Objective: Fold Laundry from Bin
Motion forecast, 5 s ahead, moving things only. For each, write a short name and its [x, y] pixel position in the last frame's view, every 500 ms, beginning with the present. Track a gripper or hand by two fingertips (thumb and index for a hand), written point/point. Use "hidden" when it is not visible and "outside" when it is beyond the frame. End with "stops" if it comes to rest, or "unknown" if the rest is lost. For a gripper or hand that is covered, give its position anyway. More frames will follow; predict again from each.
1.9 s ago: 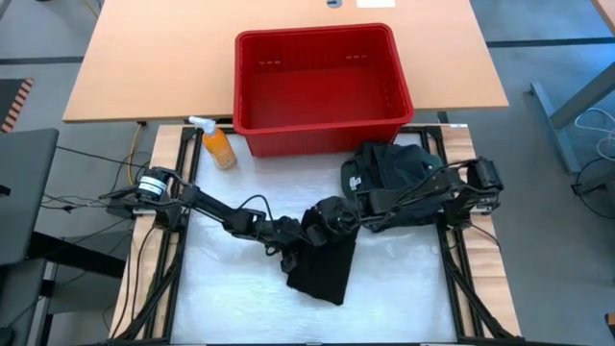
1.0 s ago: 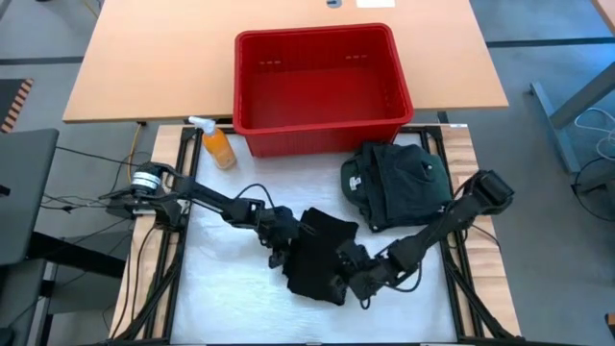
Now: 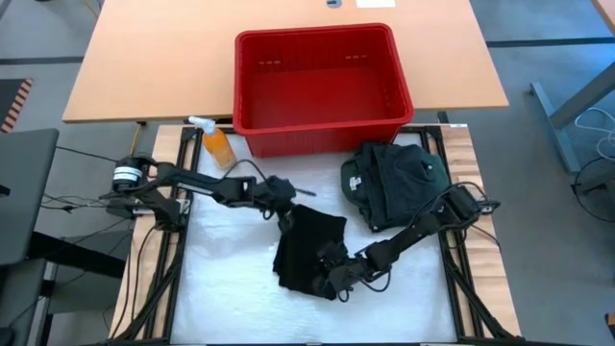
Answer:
black folded shirt: [309, 251] [310, 251] [311, 250] [311, 250] [311, 250] [311, 250] [307, 250] [306, 249] [301, 247] [332, 222] [379, 187]
left gripper: [297, 207]/[294, 210] [298, 229]/[295, 233] [299, 252]/[297, 255] [297, 267]/[295, 270] [282, 250]/[279, 255] [276, 249]/[272, 255] [275, 243]/[270, 253] [276, 242]/[272, 252] [274, 245]/[269, 255] [281, 237]/[277, 242] [284, 230]/[281, 233]
right gripper: [313, 281]/[310, 276] [315, 269]/[312, 264] [317, 257]/[314, 253] [320, 249]/[317, 244] [330, 255]/[328, 248] [331, 264]/[330, 255] [325, 264]/[324, 258] [323, 257]/[322, 254] [317, 257]/[316, 253] [347, 225]/[346, 221] [394, 184]/[393, 180]

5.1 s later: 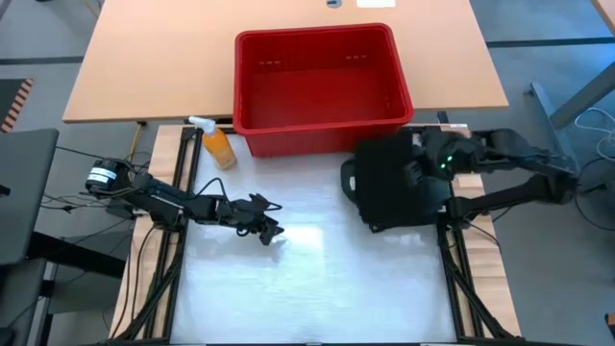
black folded shirt: [389, 180] [392, 179] [395, 180] [395, 181] [359, 198] [326, 211] [314, 216] [308, 217] stops
stack of dark green and grey clothes: [395, 185] [395, 185] [395, 185] [395, 185] [360, 200] [329, 212] [317, 216] [312, 218] [312, 218] [312, 218] [307, 217]
left gripper: [284, 229]/[282, 232] [285, 228]/[282, 231] [285, 227]/[283, 230] [285, 229]/[282, 232] [283, 232]/[280, 235] [278, 232]/[274, 236] [265, 229]/[263, 234] [264, 230]/[262, 235] [271, 234]/[269, 240] [277, 235]/[275, 243] [281, 231]/[280, 238]
right gripper: [404, 176]/[403, 172] [400, 173]/[399, 169] [404, 174]/[399, 166] [398, 185]/[395, 180] [367, 198]/[364, 193] [346, 205]/[343, 200] [351, 205]/[346, 196] [354, 207]/[350, 198] [356, 211]/[354, 202] [354, 215]/[353, 207] [336, 220]/[335, 212]

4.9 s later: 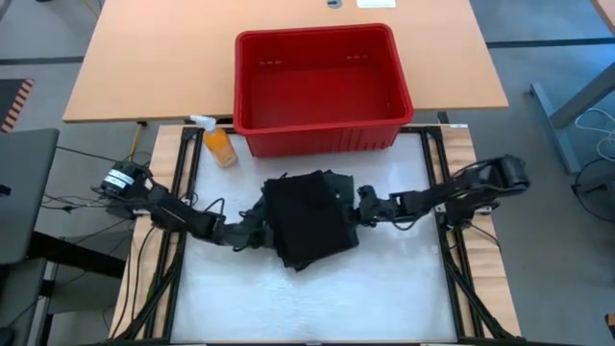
black folded shirt: [307, 217] [299, 217] [297, 201] [294, 185] [292, 168] [288, 83] [293, 22] [295, 39] [316, 66] [330, 82] [332, 84]
stack of dark green and grey clothes: [308, 217] [300, 217] [299, 200] [299, 183] [298, 165] [293, 87] [295, 37] [295, 57] [315, 76] [326, 88] [325, 88]
left gripper: [280, 231]/[279, 238] [285, 231]/[284, 236] [283, 217]/[283, 222] [281, 202]/[281, 208] [279, 188]/[279, 193] [271, 103]/[272, 108] [277, 43]/[277, 47] [287, 55]/[287, 60] [305, 73]/[303, 78] [311, 81]/[309, 87] [301, 76]/[298, 84]
right gripper: [338, 220]/[337, 212] [325, 217]/[324, 211] [325, 203]/[325, 198] [326, 189]/[326, 184] [327, 175]/[327, 170] [329, 96]/[330, 91] [318, 38]/[318, 33] [309, 57]/[309, 52] [330, 72]/[328, 66] [346, 77]/[343, 71] [352, 69]/[349, 60]
hand on the left: outside outside outside outside outside outside outside [250, 307]/[234, 293] [273, 305]/[258, 290] [284, 304]/[268, 288] [277, 303]/[259, 288]
hand on the right: outside outside outside outside outside outside outside [320, 314]/[335, 298] [356, 308]/[374, 291] [380, 307]/[400, 290] [386, 314]/[408, 296]

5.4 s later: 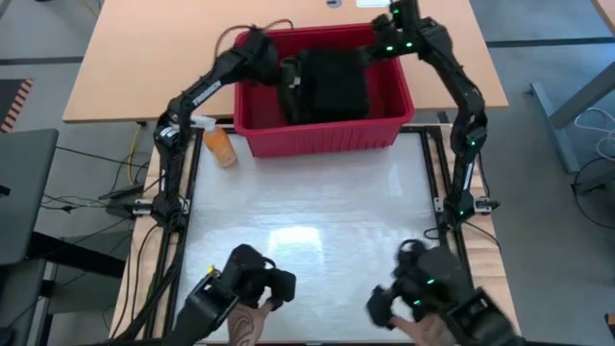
black folded shirt: [334, 85] [327, 85] [320, 85] stops
left gripper: [293, 71]/[289, 82] [281, 78]/[278, 89] [269, 85]/[267, 97] [263, 132]/[262, 142] [259, 162]/[258, 171] [252, 173]/[252, 182] [248, 182]/[249, 189] [244, 187]/[244, 194] stops
right gripper: [357, 62]/[355, 52] [351, 71]/[348, 61] [344, 80]/[341, 70] [342, 132]/[338, 115] [351, 187]/[354, 171] [367, 199]/[368, 192] [377, 200]/[377, 198] [381, 200]/[381, 198] stops

